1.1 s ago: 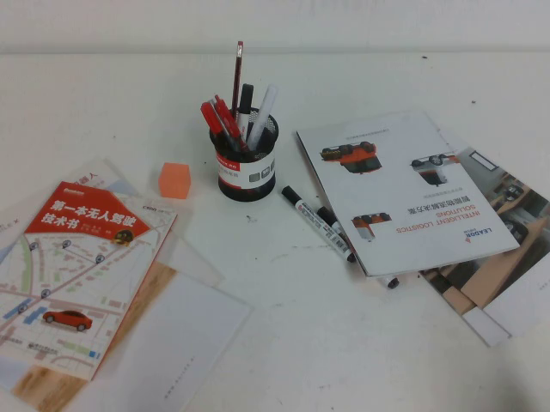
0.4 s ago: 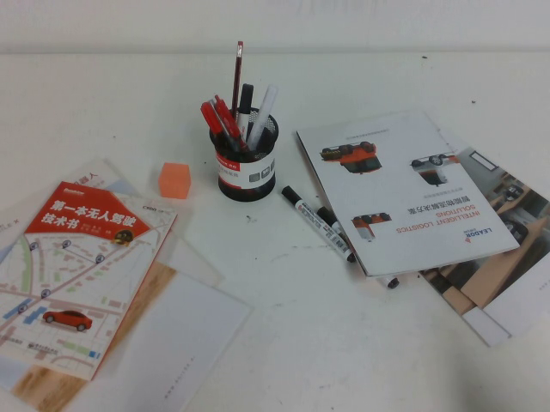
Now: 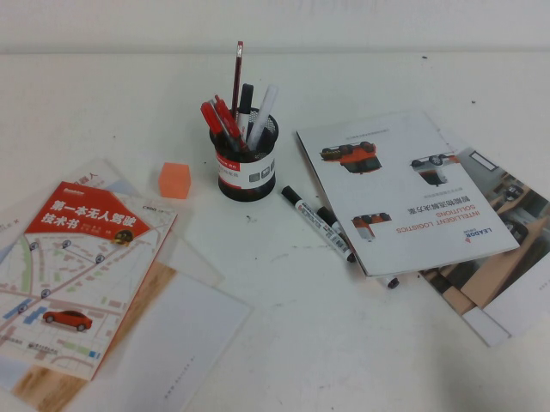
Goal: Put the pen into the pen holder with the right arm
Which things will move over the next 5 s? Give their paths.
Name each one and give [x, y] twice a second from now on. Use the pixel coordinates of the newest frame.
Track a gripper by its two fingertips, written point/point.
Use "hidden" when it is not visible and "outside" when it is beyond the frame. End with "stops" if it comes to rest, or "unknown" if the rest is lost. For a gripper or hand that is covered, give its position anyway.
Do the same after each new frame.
white marker with black cap: [319, 224] [319, 224] [319, 224] [319, 224] [322, 223] [327, 220] [332, 218] [333, 217] [333, 217] [331, 217] [321, 222]
white marker with black cap: [357, 247] [357, 247] [357, 247] [357, 247] [361, 245] [367, 241] [373, 238] [376, 236] [379, 235] stops
white logistics brochure: [402, 191] [402, 191] [402, 191] [402, 191] [404, 190] [407, 188] [409, 187] [415, 184] [421, 180] [426, 178] [426, 178]
robot's right gripper: outside outside outside [498, 250]/[498, 250] [384, 237]/[385, 237] [303, 242]/[323, 231] [318, 243]/[335, 230] [332, 224]/[348, 209] [346, 217]/[362, 202] [331, 230]/[347, 216] [323, 236]/[331, 228]

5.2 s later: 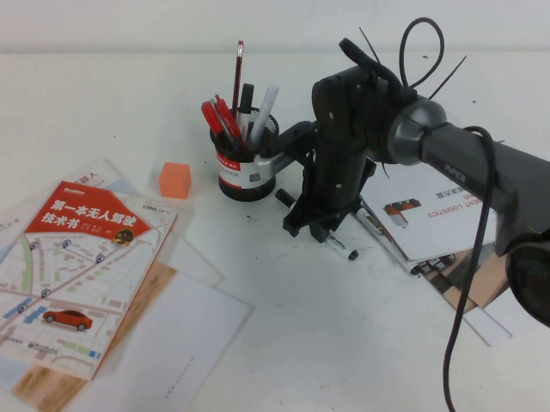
white marker with black cap: [316, 224] [293, 165] [265, 106] [224, 63] [212, 100] [207, 133] stops
black mesh pen holder with pens: [245, 155] [232, 157] [221, 159] stops
robot's right gripper: [320, 236]/[327, 230] [245, 149]/[254, 145] [277, 111]/[287, 108] [214, 80]/[223, 77] [203, 95]/[226, 86] [221, 60]/[222, 60] [347, 124]/[347, 124] [485, 266]/[485, 266] outside outside outside

